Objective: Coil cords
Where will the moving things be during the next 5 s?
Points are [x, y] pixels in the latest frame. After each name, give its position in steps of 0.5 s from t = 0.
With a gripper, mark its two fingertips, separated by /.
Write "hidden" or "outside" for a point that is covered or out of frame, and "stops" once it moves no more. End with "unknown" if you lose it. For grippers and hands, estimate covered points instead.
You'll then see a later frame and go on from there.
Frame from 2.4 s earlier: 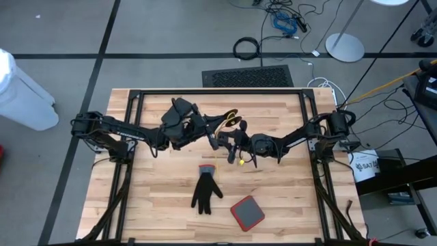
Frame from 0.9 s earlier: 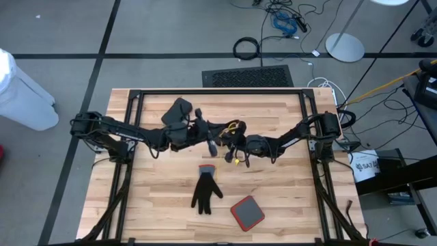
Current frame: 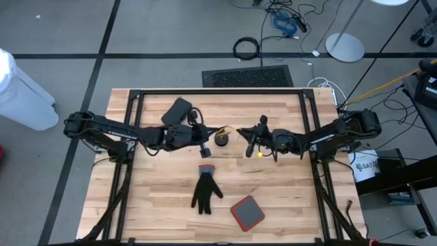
spool of yellow wire: [221, 132] [221, 132] [224, 127] [225, 123] [228, 123] [228, 123] [227, 123] [229, 131] [221, 139] [219, 136] [217, 132]
robot's left gripper: [217, 128]/[217, 128] [217, 131]/[217, 131] [218, 123]/[218, 123] [220, 119]/[220, 119] [224, 119]/[224, 119] [224, 120]/[224, 120] [222, 119]/[222, 119] [224, 127]/[224, 127] [217, 137]/[217, 137] [211, 135]/[211, 135] [209, 127]/[209, 127]
robot's right gripper: [237, 129]/[237, 129] [236, 129]/[236, 129] [230, 130]/[230, 130] [219, 133]/[219, 133] [217, 134]/[217, 134] [220, 133]/[220, 133] [220, 135]/[220, 134] [220, 136]/[221, 135] stops

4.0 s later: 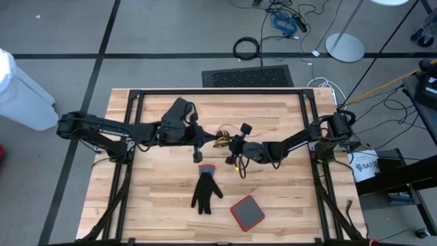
spool of yellow wire: [221, 139] [219, 136] [217, 132] [215, 127] [218, 122] [220, 120] [222, 118] [223, 119] [225, 120] [230, 121] [233, 123]
robot's left gripper: [217, 137]/[217, 137] [211, 135]/[211, 135] [209, 127]/[209, 127] [211, 123]/[211, 123] [213, 119]/[213, 119] [216, 117]/[216, 117] [217, 116]/[217, 116] [217, 115]/[217, 115] [221, 116]/[221, 116] [224, 117]/[224, 117] [228, 117]/[228, 117]
robot's right gripper: [223, 136]/[223, 136] [223, 136]/[223, 135] [223, 134]/[223, 134] [221, 135]/[221, 134] [219, 134]/[219, 133] [217, 134]/[217, 133] [213, 133]/[213, 133] [214, 136]/[214, 136] [215, 138]/[215, 138] stops

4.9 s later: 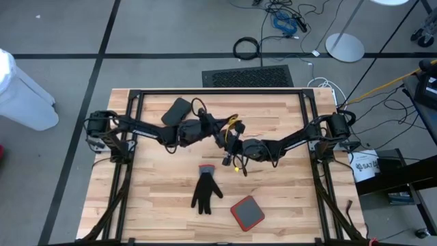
robot's left gripper: [228, 118]/[228, 118] [231, 119]/[231, 119] [233, 124]/[233, 124] [231, 128]/[231, 128] [230, 128]/[230, 128] [231, 121]/[231, 121] [231, 113]/[231, 113] [232, 113]/[232, 113] [232, 115]/[232, 115] stops
robot's right gripper: [216, 140]/[216, 139] [216, 142]/[216, 142] [221, 143]/[221, 143] [228, 142]/[228, 142] [231, 142]/[232, 140] [221, 155]/[222, 152] [223, 148]/[223, 145] [215, 145]/[215, 142] [215, 147]/[215, 144] [215, 146]/[215, 143] [210, 145]/[210, 142]

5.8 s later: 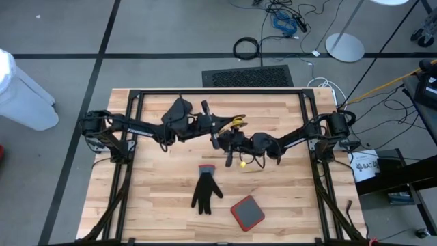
spool of yellow wire: [238, 122] [231, 128] [223, 135] [222, 135] [225, 130] [228, 126] [231, 126] [235, 129] [237, 130] stops
robot's left gripper: [233, 118]/[233, 118] [231, 123]/[231, 123] [220, 128]/[220, 128] [213, 134]/[213, 134] [211, 131]/[211, 131] [220, 124]/[220, 124] [228, 123]/[228, 123] [230, 125]/[230, 125] [231, 126]/[231, 126] [232, 128]/[232, 128] [233, 129]/[233, 129]
robot's right gripper: [211, 139]/[211, 139] [215, 140]/[215, 140] [222, 139]/[222, 139] [225, 137]/[225, 137] [226, 139]/[226, 139] [229, 146]/[230, 142] [212, 157]/[213, 151] [207, 159]/[207, 154] [206, 154]/[207, 149] stops

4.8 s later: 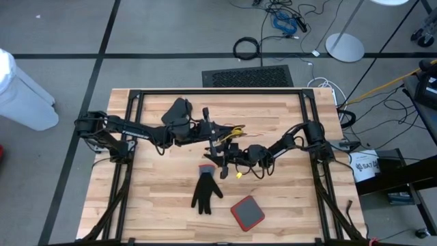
spool of yellow wire: [238, 131] [235, 135] [228, 138] [218, 140] [216, 139] [216, 135] [213, 140] [214, 138] [221, 133] [223, 131] [223, 129]
robot's left gripper: [232, 128]/[232, 128] [232, 133]/[232, 133] [222, 137]/[222, 137] [214, 135]/[214, 135] [213, 133]/[213, 133] [213, 130]/[213, 130] [210, 136]/[210, 136] [210, 133]/[210, 133] [217, 126]/[217, 126] stops
robot's right gripper: [205, 153]/[205, 149] [207, 150]/[207, 150] [220, 145]/[220, 145] [225, 141]/[225, 141] [228, 141]/[228, 141] [231, 146]/[231, 146] [230, 145]/[230, 145] [227, 144]/[227, 144] [223, 139]/[223, 139] [223, 139]/[223, 139] [225, 135]/[225, 135]

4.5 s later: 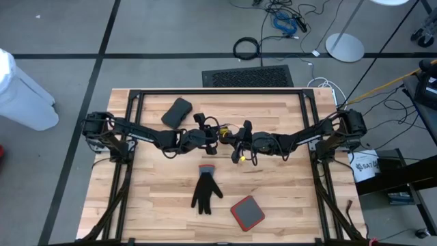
spool of yellow wire: [223, 131] [223, 129] [223, 127] [222, 124] [217, 120] [215, 119] [214, 113] [217, 114] [220, 115] [222, 117] [224, 120]
robot's left gripper: [219, 125]/[219, 125] [219, 126]/[219, 126] [215, 126]/[215, 126] [220, 121]/[220, 121] [211, 117]/[211, 117] [210, 115]/[210, 115] [208, 111]/[208, 111] [214, 113]/[214, 113] [214, 113]/[214, 113] [214, 113]/[214, 113] [219, 118]/[219, 118]
robot's right gripper: [223, 139]/[223, 139] [225, 135]/[225, 135] [228, 133]/[228, 133] [228, 135]/[228, 135] [225, 136]/[225, 136] [230, 140]/[230, 140] [226, 157]/[226, 157] [231, 156]/[232, 151] [222, 148]/[224, 142] [220, 139]/[222, 133] [213, 140]/[214, 134]

